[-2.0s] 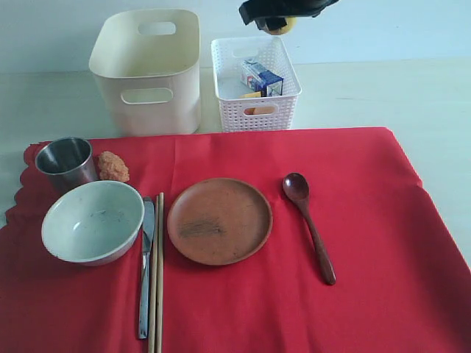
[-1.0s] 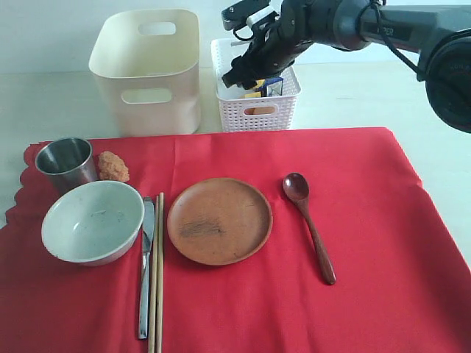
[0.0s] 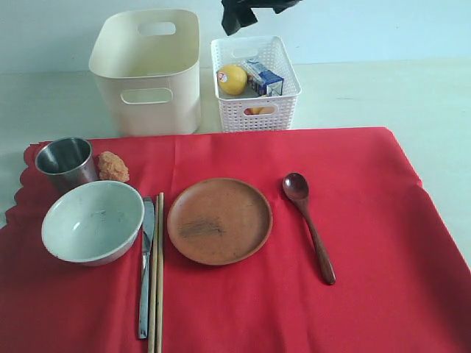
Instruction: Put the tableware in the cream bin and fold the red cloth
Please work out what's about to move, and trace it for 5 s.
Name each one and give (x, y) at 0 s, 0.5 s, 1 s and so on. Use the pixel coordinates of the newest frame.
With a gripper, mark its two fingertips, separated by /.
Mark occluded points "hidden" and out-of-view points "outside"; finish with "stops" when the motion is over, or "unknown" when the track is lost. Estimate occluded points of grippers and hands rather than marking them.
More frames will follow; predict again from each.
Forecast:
orange fried nugget: (113, 168) (113, 168) (113, 168) (113, 168) (113, 168) hidden hidden hidden hidden (248, 87) (243, 92)
white bowl: (93, 222) (93, 222) (93, 222) (93, 222) (93, 222) (84, 233) stops
robot's right gripper: (227, 30)/(273, 11) (131, 71)/(173, 45) (111, 152)/(144, 128) (101, 167)/(132, 142) (104, 164)/(133, 140) (112, 181)/(131, 160) (115, 162)/(132, 145) (130, 77)/(151, 60) (236, 4)/outside (254, 61)/(273, 55) (240, 95)/(260, 89)

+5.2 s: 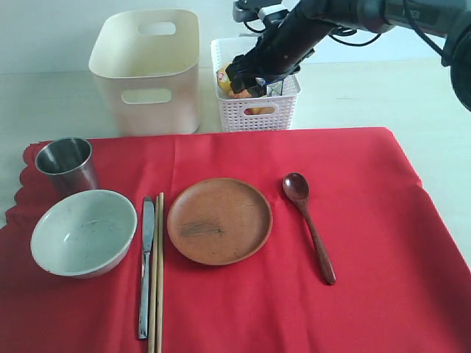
dark wooden spoon: (308, 224) (308, 224) (308, 224) (308, 224) (308, 224) (308, 224) (308, 224) (308, 224) (308, 224) (308, 227) (305, 167)
robot's right gripper: (234, 88)/(265, 78) (235, 31)/(273, 21) (268, 17)/(312, 7) (313, 64)/(361, 49) (335, 136)/(383, 119) (307, 182)/(348, 156) (302, 197)/(343, 175) (284, 221)/(322, 197) (288, 238)/(321, 217) (302, 232)/(309, 228) (305, 188)/(312, 184)

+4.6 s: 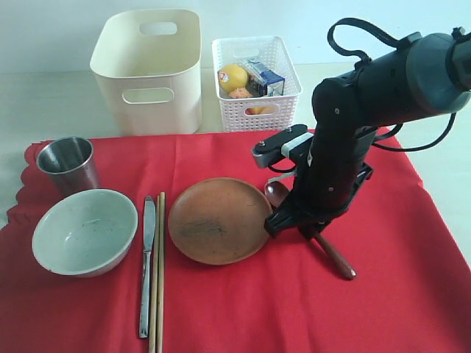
dark wooden spoon: (308, 228) (304, 152) (224, 76) (160, 16) hidden hidden hidden hidden hidden hidden hidden
robot's right gripper: (304, 233)/(310, 229) (302, 164)/(309, 160) (204, 18)/(213, 16) outside (134, 39)/(141, 37) (121, 58)/(150, 44) (95, 39)/(127, 28) (123, 73)/(158, 63) (128, 132)/(162, 105) (152, 206)/(182, 171) (176, 278)/(208, 245)

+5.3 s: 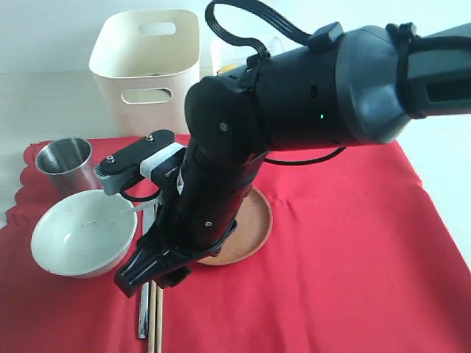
white bowl: (84, 233) (84, 233) (84, 233) (84, 233) (84, 233) (84, 233) (84, 233) (56, 252) (10, 284) (4, 290) (4, 290)
pair of wooden chopsticks: (156, 274) (156, 274) hidden hidden hidden (169, 273) (170, 272) (160, 272) (151, 267) (148, 224) (143, 107)
robot's right gripper: (157, 282)/(192, 251) (135, 320)/(172, 284) (150, 342)/(186, 308) (140, 342)/(179, 310) outside/(176, 327) (174, 346)/(205, 308) (168, 338)/(199, 305) (163, 337)/(187, 313) (181, 323)/(192, 313) (186, 279)/(196, 268) (162, 138)/(174, 130)

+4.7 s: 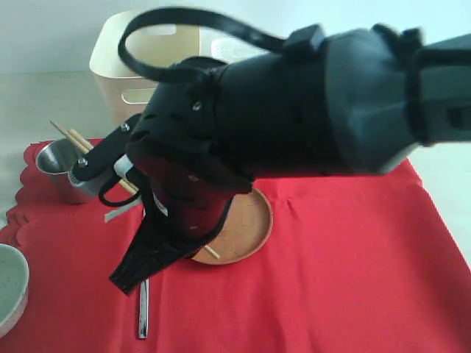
pair of wooden chopsticks: (135, 190) (148, 51) hidden (150, 74) (150, 73) (150, 72) (150, 71) (150, 71) hidden hidden hidden
robot's right gripper: (178, 246)/(189, 235) (146, 52)/(159, 48) (116, 23)/(127, 21) (119, 59)/(141, 54) (109, 11)/(152, 5) (102, 19)/outside (62, 85)/(112, 61) (36, 151)/(86, 128) (33, 204)/(79, 176) (8, 255)/(53, 218) outside/(45, 231)

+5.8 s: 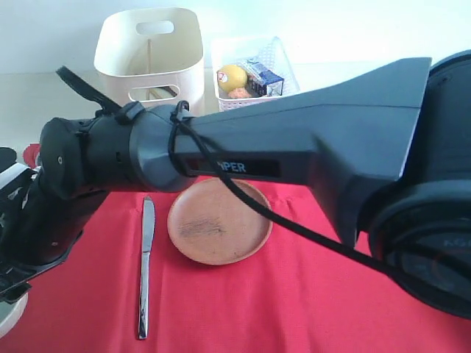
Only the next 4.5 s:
white bowl: (4, 290) (32, 203) (59, 117) (87, 31) (114, 46) (141, 61) (169, 76) stops
pair of wooden chopsticks: (150, 71) (150, 71) (150, 71) (150, 71) (146, 70) (142, 69) (138, 68) stops
robot's right gripper: outside/(34, 255) (37, 275)/(49, 264) (31, 183)/(34, 181) outside outside (175, 5)/(180, 2) outside outside (278, 21)/outside (298, 119)/(331, 92)

